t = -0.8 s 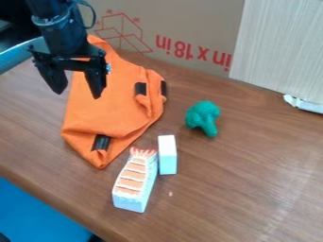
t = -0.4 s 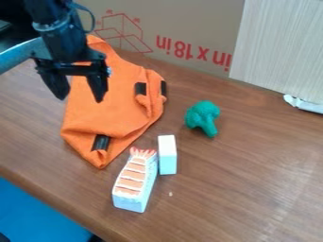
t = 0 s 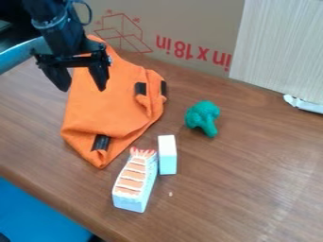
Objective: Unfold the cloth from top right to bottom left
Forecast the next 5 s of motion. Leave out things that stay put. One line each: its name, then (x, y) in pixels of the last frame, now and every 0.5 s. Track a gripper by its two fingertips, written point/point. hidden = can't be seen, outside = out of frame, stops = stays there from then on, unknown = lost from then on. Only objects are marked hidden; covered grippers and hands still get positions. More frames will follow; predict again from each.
orange cloth with black tape: (111, 102) (111, 102) (111, 102) (110, 102) (110, 103) (109, 103) (109, 103) (108, 103) (107, 102) (101, 97) (91, 94)
black robot gripper: (66, 91)/(102, 90) (84, 92)/(119, 92) (102, 92)/(136, 93) (114, 94)/(142, 96) (123, 98)/(141, 98) (127, 98)/(138, 98) (113, 84)/(123, 83) (98, 70)/(108, 69) (77, 64)/(86, 62) (34, 59)/(45, 57) (0, 56)/(9, 53)

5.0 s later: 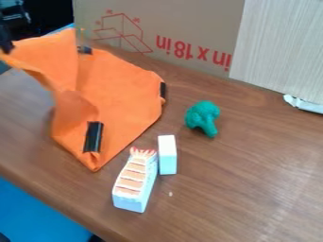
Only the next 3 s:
orange cloth with black tape: (91, 94) (87, 98) (82, 102) (76, 104) stops
black robot gripper: (0, 56)/(9, 53) outside outside outside outside outside (0, 97)/(16, 98)

